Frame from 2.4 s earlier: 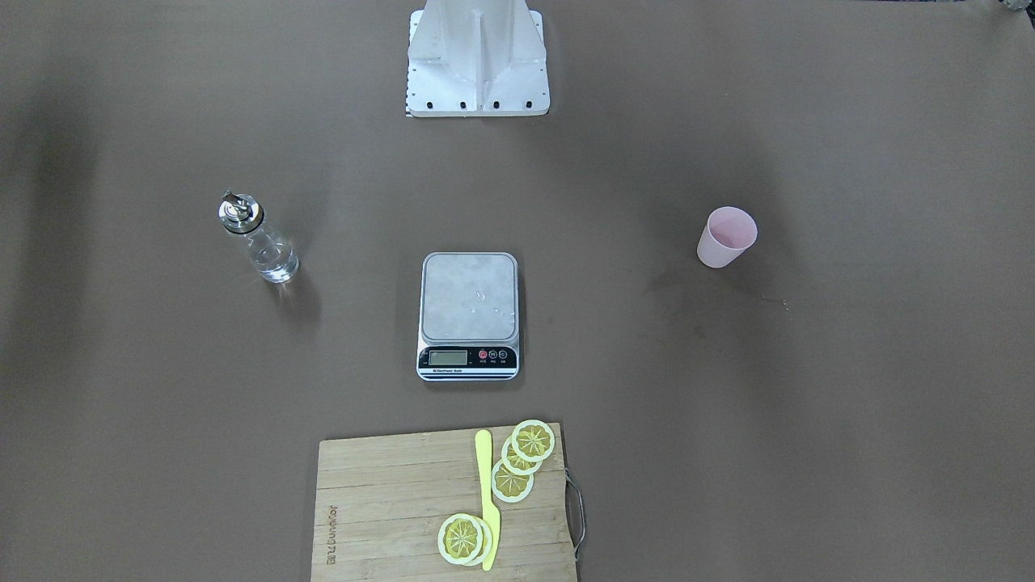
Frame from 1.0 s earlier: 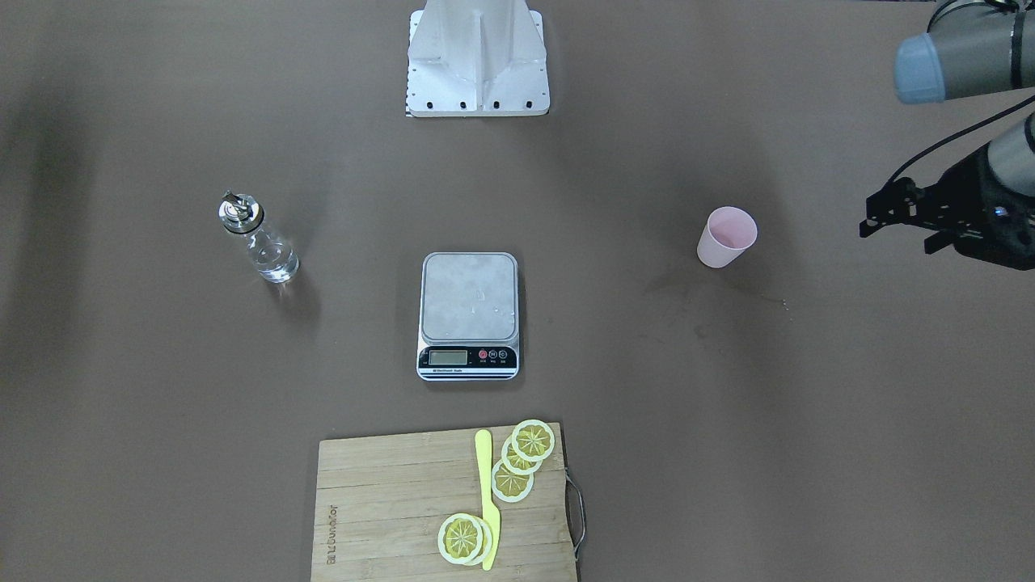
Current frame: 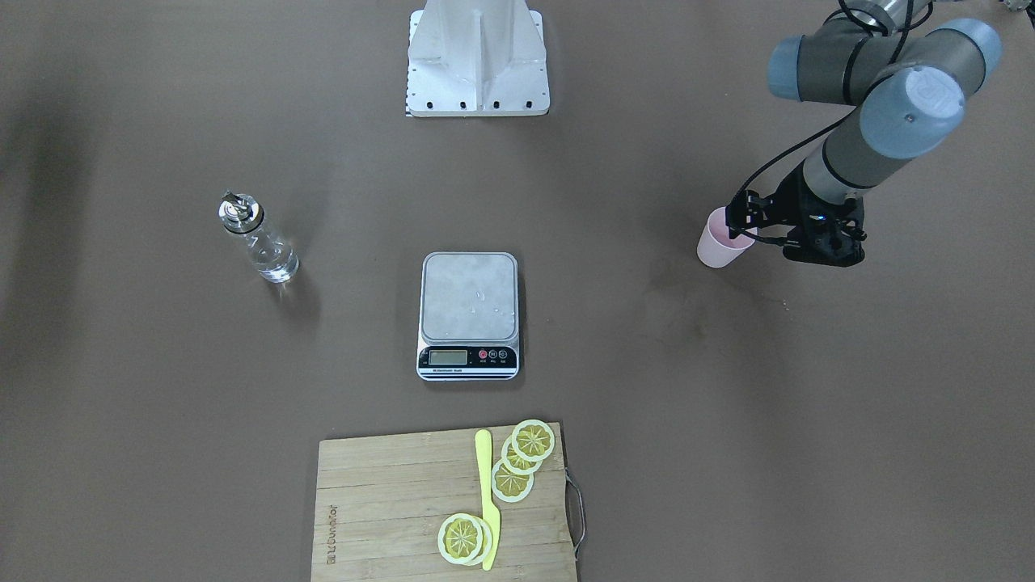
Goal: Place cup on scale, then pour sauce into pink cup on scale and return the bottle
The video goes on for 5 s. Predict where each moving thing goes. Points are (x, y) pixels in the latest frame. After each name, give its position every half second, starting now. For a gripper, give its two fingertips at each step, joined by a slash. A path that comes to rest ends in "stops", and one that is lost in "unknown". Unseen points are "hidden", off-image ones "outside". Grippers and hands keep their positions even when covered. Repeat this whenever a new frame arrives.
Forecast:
pink cup: (726, 236) (726, 236) (722, 236) (661, 235) (600, 235) (528, 255) (484, 269) (474, 271) stops
robot's left gripper: (785, 242)/(731, 235) (781, 245)/(732, 240) (760, 242)/(728, 238) (722, 240)/(721, 240) (632, 235)/(631, 235) (542, 250)/(540, 250) (505, 267)/(503, 267) (494, 267)/(493, 267) (501, 272)/(481, 271) (553, 274)/(496, 269) (715, 271)/(656, 260)

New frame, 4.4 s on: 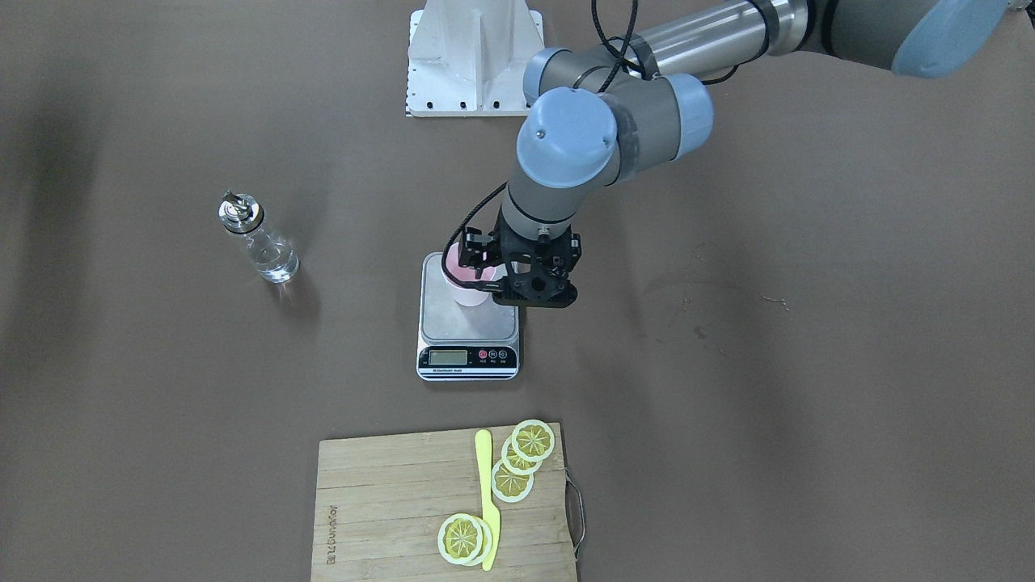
robot's left gripper: (541, 275)/(484, 271) (690, 270)/(631, 260) (809, 276)/(749, 263) (832, 279)/(772, 268) (841, 283)/(780, 273) (839, 287)/(779, 277) (841, 288)/(780, 279) (848, 290)/(788, 282) stops
robot's right gripper: outside outside (32, 187)/outside (82, 156)/(34, 207) (122, 161)/(73, 209) (207, 171)/(163, 218) (262, 173)/(221, 222) (270, 180)/(229, 227) (272, 180)/(230, 228) (266, 182)/(223, 228) (261, 199)/(216, 244)

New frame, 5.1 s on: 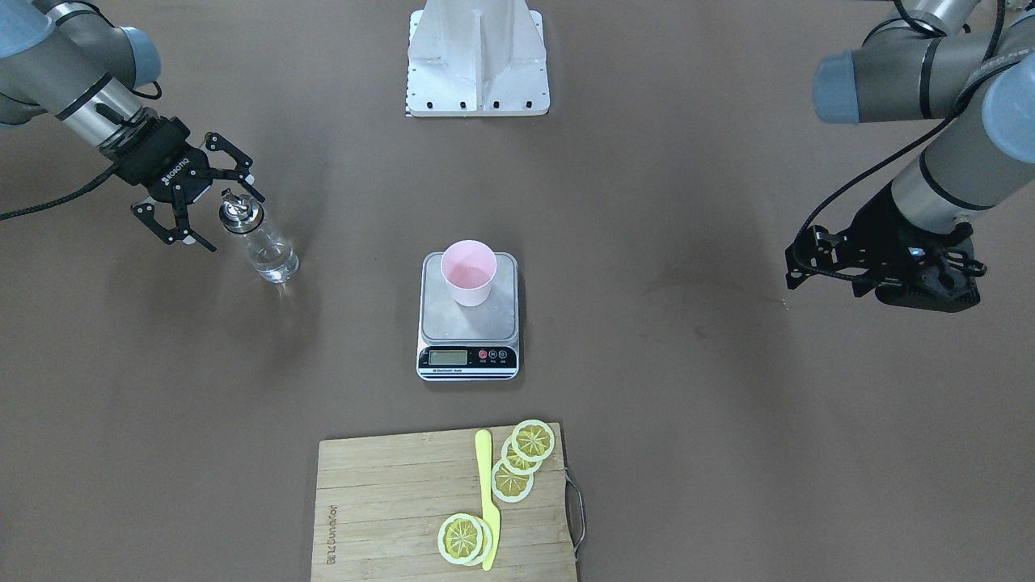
clear glass bottle with metal spout: (260, 239) (260, 239) (261, 239) (262, 240) (263, 241) (261, 240) (261, 242) (262, 248) (279, 258) (301, 269) (334, 252)
robot's left gripper: (852, 291)/(791, 283) (851, 291)/(790, 283) (851, 292)/(790, 284) (852, 293)/(790, 285) (852, 292)/(790, 284) (852, 290)/(790, 283) (853, 290)/(791, 282) (852, 290)/(790, 282) (852, 290)/(790, 282) (854, 292)/(792, 285) (881, 298)/(814, 291)
robot's right gripper: (261, 203)/(216, 248) (279, 210)/(237, 255) (277, 218)/(237, 263) (281, 228)/(240, 273) (291, 225)/(250, 270) (287, 225)/(251, 269) (291, 235)/(258, 273) (294, 247)/(264, 279) (301, 255)/(268, 287) (328, 273)/(289, 301) (372, 274)/(330, 291)

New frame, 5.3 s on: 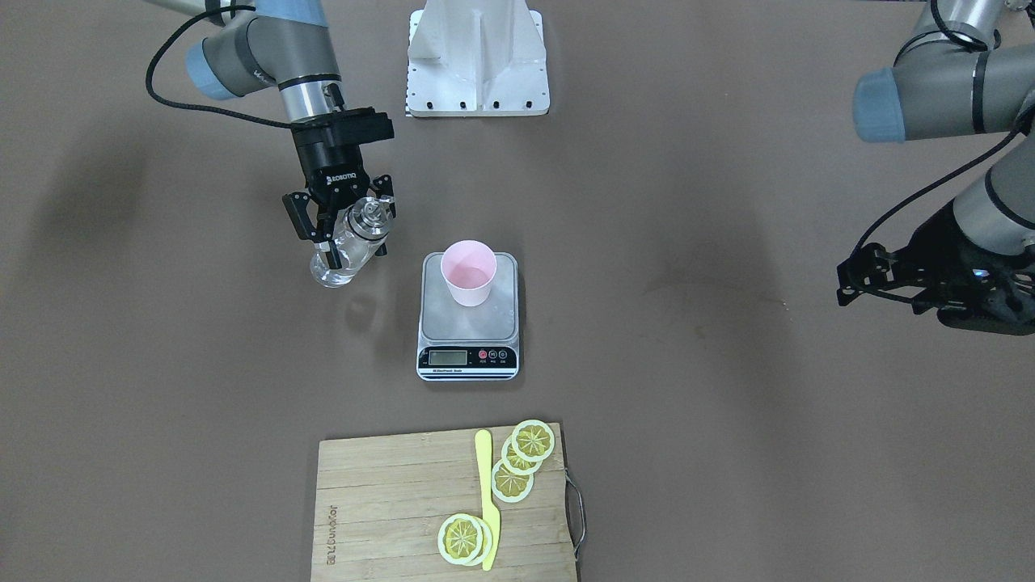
clear glass bottle with metal spout: (353, 241) (363, 241) (366, 239) (363, 237) (361, 235) (363, 239) (365, 244) (364, 248) (357, 249) (356, 253) (326, 251)
robot's left gripper: (913, 308)/(844, 299) (981, 322)/(909, 306) outside/(977, 289) outside/(1011, 272) outside outside stops
robot's right gripper: (378, 259)/(337, 272) (384, 258)/(349, 264) (383, 256)/(353, 263) (376, 253)/(350, 262) (368, 250)/(346, 264) (375, 250)/(360, 266) (377, 259)/(366, 278) (358, 257)/(352, 279) (349, 257)/(345, 280) (361, 261)/(351, 282) (354, 261)/(333, 280)

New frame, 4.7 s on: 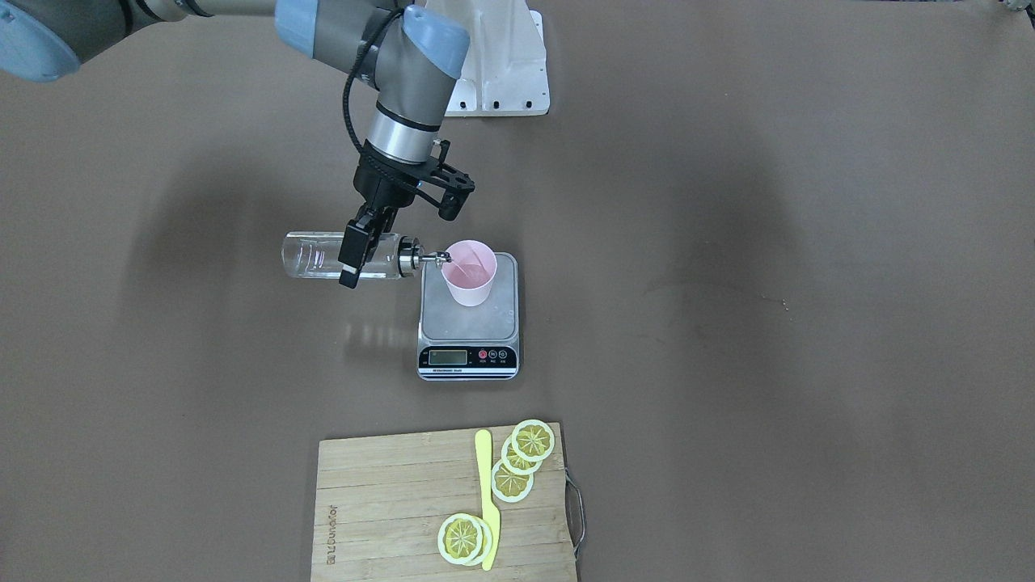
clear glass bottle with metal spout: (357, 255) (305, 248) (252, 240) (203, 240) (164, 264) (142, 277) (135, 282) (131, 288) (126, 294) stops
robot's right gripper: (363, 266)/(348, 286) (342, 249)/(316, 268) (291, 243)/(253, 265) (235, 247)/(192, 271) (200, 271)/(156, 298) (177, 282)/(135, 311) (172, 284)/(131, 313) (168, 297)/(129, 327) (161, 297)/(123, 328) (148, 286)/(105, 320) (99, 247)/(45, 293)

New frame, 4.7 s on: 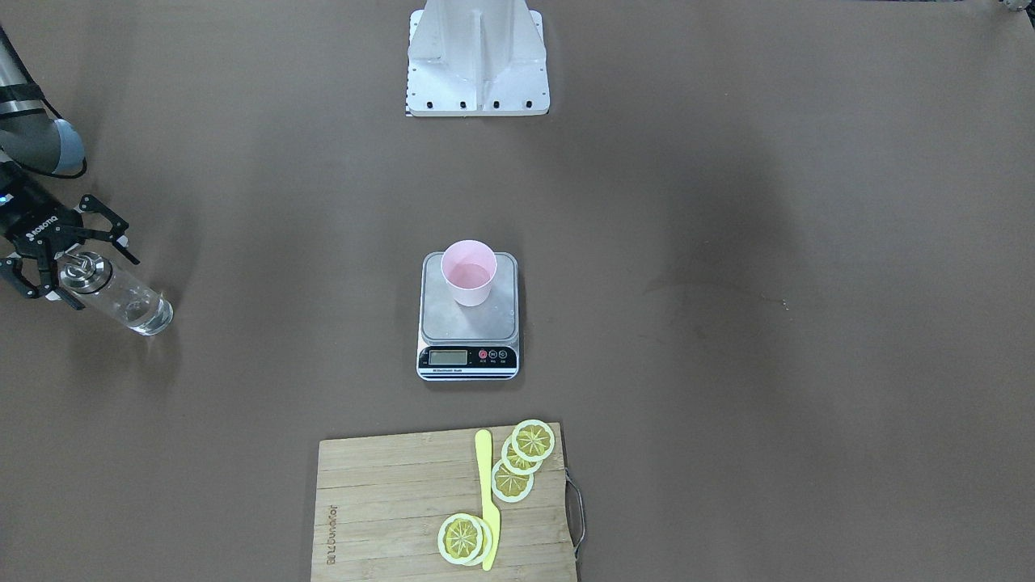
robot's right gripper: (135, 270)/(87, 308) (69, 234)/(15, 281) outside outside outside outside outside outside outside stops

